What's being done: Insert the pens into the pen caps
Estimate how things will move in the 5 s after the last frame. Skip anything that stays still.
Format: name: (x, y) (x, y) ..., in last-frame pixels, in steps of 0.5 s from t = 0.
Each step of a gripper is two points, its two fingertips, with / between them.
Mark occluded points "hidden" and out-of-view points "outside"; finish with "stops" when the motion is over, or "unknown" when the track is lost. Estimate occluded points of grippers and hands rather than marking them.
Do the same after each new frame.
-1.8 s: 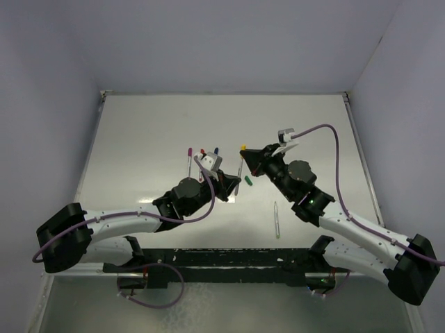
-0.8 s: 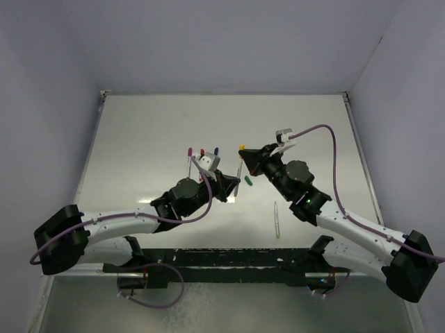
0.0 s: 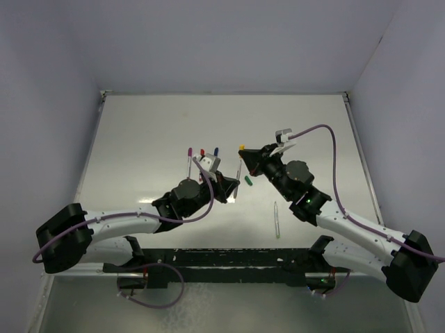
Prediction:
yellow pen cap: (241, 150) (240, 150) (240, 151) (238, 153) (236, 154) (235, 155) (233, 155) (230, 148) (230, 154) (228, 149) (231, 153)
white pen with yellow tip: (237, 179) (237, 179) (236, 178) (235, 177) (234, 174) (232, 173) (231, 171) (228, 165) stops
robot's left gripper: (238, 180)/(238, 180) (238, 180)/(238, 180) (238, 179)/(238, 179) (237, 177)/(237, 177) (235, 173)/(235, 173) (233, 171)/(233, 171) (231, 170)/(231, 170) (230, 166)/(230, 166) (228, 171)/(228, 171) (228, 164)/(228, 164) (226, 167)/(229, 167)
robot's right gripper: (241, 150)/(241, 150) (241, 150)/(241, 150) (239, 152)/(240, 152) (238, 153)/(239, 153) (236, 155)/(236, 155) (235, 157)/(235, 157) (232, 157)/(233, 157) (230, 156)/(232, 156) (249, 147)/(265, 146) (268, 163)/(286, 164) (271, 186)/(284, 187)

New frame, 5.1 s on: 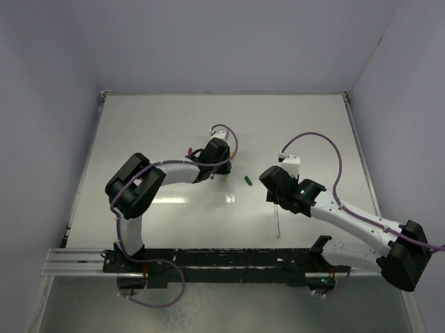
white pen with green tip: (277, 219) (277, 219) (277, 219) (272, 217) (258, 190) (244, 170) (235, 167) (234, 167) (232, 169) (224, 175) (223, 181)
robot's left gripper: (226, 167)/(230, 167) (225, 166)/(231, 167) (223, 158)/(230, 158) (214, 162)/(222, 162) (217, 177)/(224, 180) (229, 178)/(235, 182) (234, 178)/(239, 182) (237, 178)/(237, 178) (234, 179)/(234, 179) (226, 185)/(226, 185) (223, 191)/(223, 191)
robot's right gripper: (273, 192)/(284, 193) (275, 214)/(285, 215) (273, 216)/(280, 217) (272, 213)/(272, 213) (258, 184)/(258, 184) (244, 167)/(244, 167) (236, 164)/(236, 164) (235, 164)/(235, 164) (240, 166)/(243, 166) (254, 171)/(262, 171) (247, 178)/(253, 177)

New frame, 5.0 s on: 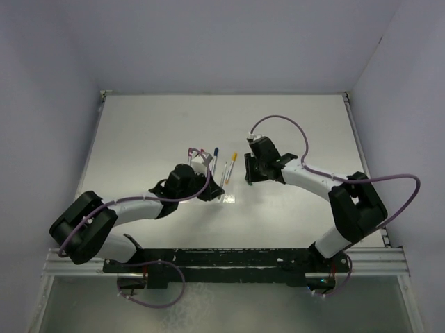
green pen cap: (248, 180) (248, 180) (248, 180) (248, 180) (248, 181) hidden (256, 155) (256, 155) (256, 154) (255, 155) (253, 159)
white pen with green tip: (222, 180) (224, 182) (223, 185) (224, 186) (223, 187) (228, 186) (243, 183) (248, 181) stops
robot's left gripper: (223, 191)/(223, 191) (224, 193)/(224, 193) (223, 195)/(223, 195) (224, 196)/(224, 196) (224, 197)/(224, 197) (225, 197)/(225, 197) (244, 195)/(244, 195) (249, 192)/(249, 192) stops
robot's right gripper: (247, 178)/(253, 177) (244, 178)/(252, 177) (245, 178)/(251, 177) (246, 179)/(251, 178) (249, 179)/(249, 179) (250, 171)/(250, 171) (256, 152)/(256, 152) (258, 151)/(258, 151) (257, 150)/(257, 150) stops

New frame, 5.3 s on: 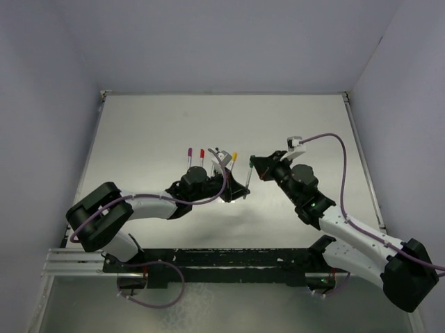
green pen cap: (252, 162) (247, 162) (242, 162) (236, 163) (227, 157) (216, 144) (218, 144) (224, 147) (227, 149) (231, 155) (231, 155)
white pen with green tip: (248, 180) (245, 179) (241, 178) (235, 179) (227, 173) (217, 160) (215, 160) (220, 161) (224, 162) (225, 166) (225, 166)
robot's left gripper: (249, 190)/(249, 190) (248, 187)/(248, 187) (243, 185)/(243, 185) (237, 187)/(237, 187) (233, 185)/(233, 185) (217, 170)/(217, 170) (214, 168)/(214, 168) (223, 169)/(223, 169) stops
robot's right gripper: (252, 158)/(252, 158) (247, 160)/(247, 160) (241, 161)/(241, 160) (235, 164)/(235, 164) (231, 163)/(231, 163) (237, 163)/(247, 161) (251, 164)/(262, 163) (253, 168)/(264, 167) stops

